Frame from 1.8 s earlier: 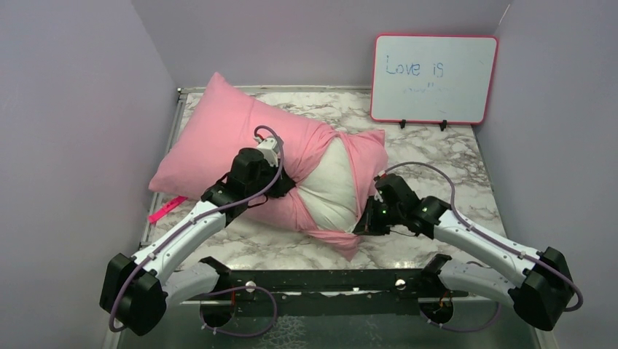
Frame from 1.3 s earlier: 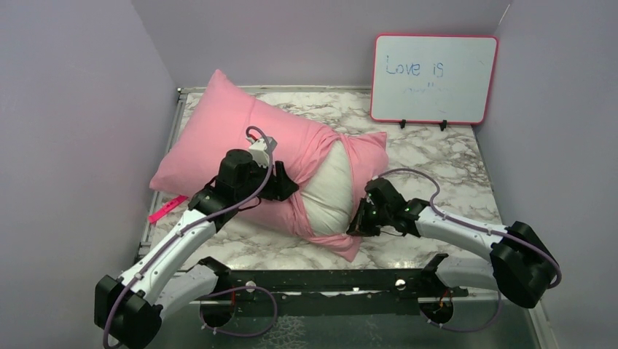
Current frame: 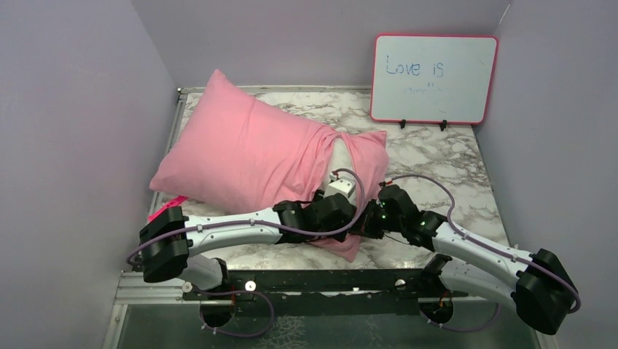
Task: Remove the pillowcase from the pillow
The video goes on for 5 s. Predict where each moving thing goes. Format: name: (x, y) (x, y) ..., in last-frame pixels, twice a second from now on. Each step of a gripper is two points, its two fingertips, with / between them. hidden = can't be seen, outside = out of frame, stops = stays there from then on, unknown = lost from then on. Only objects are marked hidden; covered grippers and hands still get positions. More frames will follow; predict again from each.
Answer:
robot's left gripper: (328, 219)/(346, 229) (333, 220)/(334, 221) (332, 206)/(332, 206) (331, 201)/(331, 201) (328, 196)/(328, 196) (323, 190)/(323, 190) (321, 194)/(337, 201) (333, 217)/(353, 240) (331, 223)/(349, 249) (324, 221)/(335, 233) (327, 223)/(327, 223)

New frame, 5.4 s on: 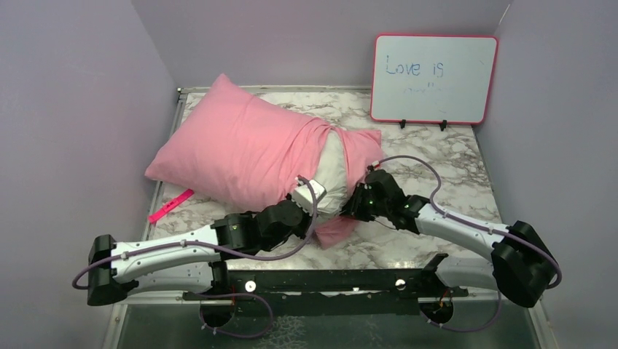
robot's left gripper: (317, 213)/(317, 213) (304, 216)/(304, 216) (311, 217)/(311, 217) (303, 218)/(303, 218) (307, 219)/(307, 219) (306, 219)/(306, 219) (298, 219)/(298, 219) (303, 202)/(327, 222) (340, 196)/(360, 221) (331, 189)/(345, 209) (332, 200)/(332, 200)
robot's right gripper: (341, 212)/(344, 213) (339, 204)/(350, 205) (351, 197)/(356, 198) (370, 186)/(372, 186) (348, 191)/(358, 192) (367, 187)/(368, 187) (367, 195)/(367, 195) (369, 190)/(372, 190) (380, 183)/(392, 187) (387, 183)/(401, 189) (383, 184)/(399, 190)

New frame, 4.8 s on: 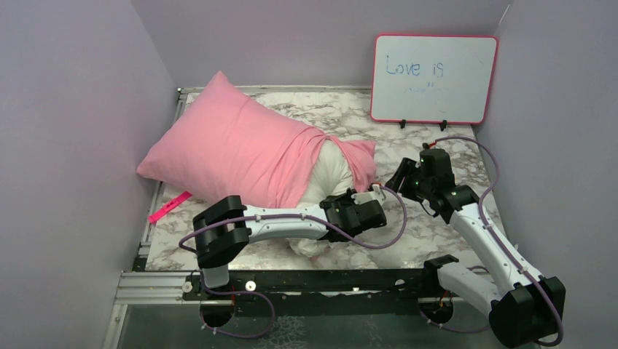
robot's left gripper: (330, 199)/(330, 200) (334, 204)/(334, 204) (335, 211)/(335, 211) (323, 212)/(323, 212) stops
robot's right gripper: (387, 184)/(401, 189) (366, 183)/(380, 187) (370, 180)/(370, 180) (374, 182)/(375, 182) (370, 169)/(383, 176) (362, 172)/(366, 174) (373, 166)/(373, 166) (368, 178)/(369, 178) (372, 162)/(384, 167) (358, 170)/(368, 174) (370, 176)/(371, 176)

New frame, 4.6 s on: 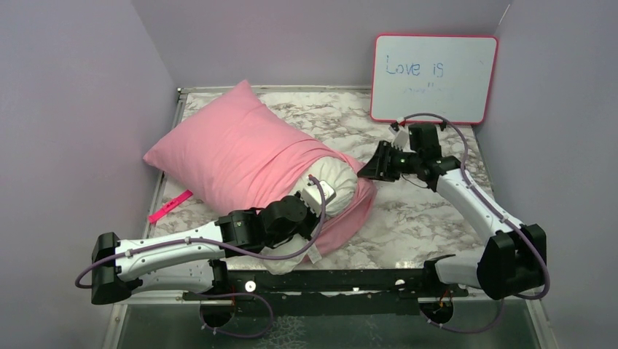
robot's left gripper: (325, 215)/(325, 215) (326, 215)/(326, 215) (323, 213)/(323, 213) (323, 213)/(323, 213) (324, 214)/(324, 214) (326, 214)/(326, 214) (327, 214)/(327, 214) (328, 212)/(328, 212) (330, 192)/(346, 208) (360, 187)/(374, 216) (349, 202)/(349, 203)
robot's right gripper: (359, 174)/(365, 176) (373, 174)/(374, 174) (374, 175)/(381, 178) (354, 172)/(370, 175) (360, 181)/(361, 181) (364, 174)/(379, 178) (361, 198)/(368, 200) (364, 197)/(364, 197) (374, 187)/(374, 188) (377, 188)/(377, 188) (382, 190)/(382, 190)

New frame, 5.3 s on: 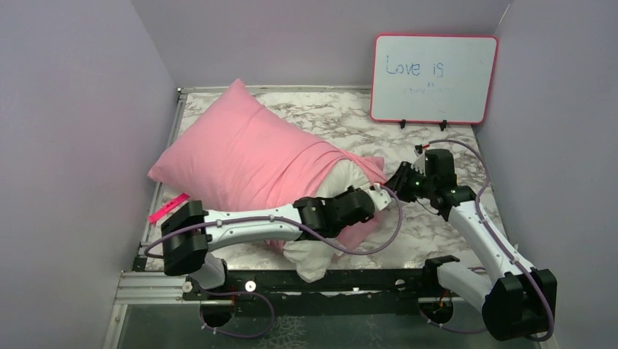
white pillow: (265, 173) (258, 175) (254, 176) (252, 177) (250, 177) (251, 177) (251, 177) (251, 177) (252, 177) (255, 177) (257, 177)
robot's left gripper: (343, 200)/(344, 201) (330, 204)/(331, 205) (325, 207)/(326, 208) (324, 206)/(324, 206) (320, 209)/(320, 210) (325, 210)/(325, 211) (327, 211)/(328, 212) (330, 209)/(331, 210) (324, 209)/(324, 210) (326, 207)/(327, 208) (337, 203)/(337, 204)
robot's right gripper: (380, 189)/(384, 191) (370, 169)/(383, 176) (365, 174)/(372, 181) (380, 150)/(380, 151) (375, 160)/(383, 166) (363, 170)/(372, 172) (354, 180)/(358, 180) (374, 168)/(375, 168) (378, 170)/(381, 170) (363, 196)/(370, 197) (344, 210)/(351, 211)

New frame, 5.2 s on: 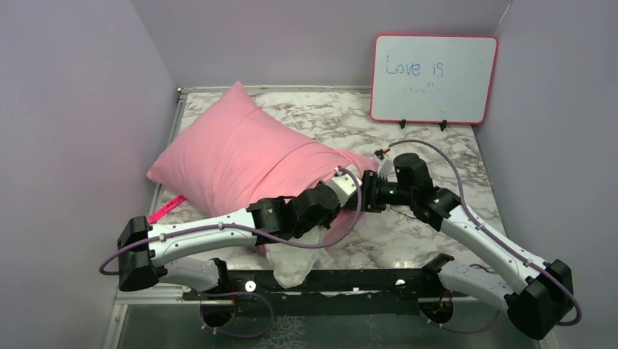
pink pillowcase: (254, 168) (255, 166) (259, 162) (268, 161) (278, 161) (279, 162) (277, 164) (274, 163) (272, 162) (267, 160) (267, 160)
white pillow: (258, 176) (260, 175) (265, 171) (276, 170) (287, 170) (287, 172) (285, 174) (282, 174) (280, 172) (274, 170) (275, 170)
pink marker: (167, 209) (167, 208) (169, 206) (177, 206) stops
robot's left gripper: (338, 203)/(339, 204) (336, 199)/(337, 200) (332, 198)/(333, 199) (343, 202)/(344, 202) (354, 202)/(355, 203) (360, 207)/(361, 208) (359, 202)/(359, 203) (355, 200)/(356, 201) (351, 197)/(352, 197) (345, 188)/(346, 189) (353, 194)/(354, 195)
robot's right gripper: (341, 205)/(347, 206) (357, 199)/(358, 199) (363, 174)/(363, 174) (380, 167)/(380, 167) (385, 158)/(385, 158) (379, 177)/(383, 180) (393, 167)/(405, 175) (382, 171)/(395, 181) (374, 175)/(382, 182) (376, 174)/(383, 179) (365, 176)/(371, 188)

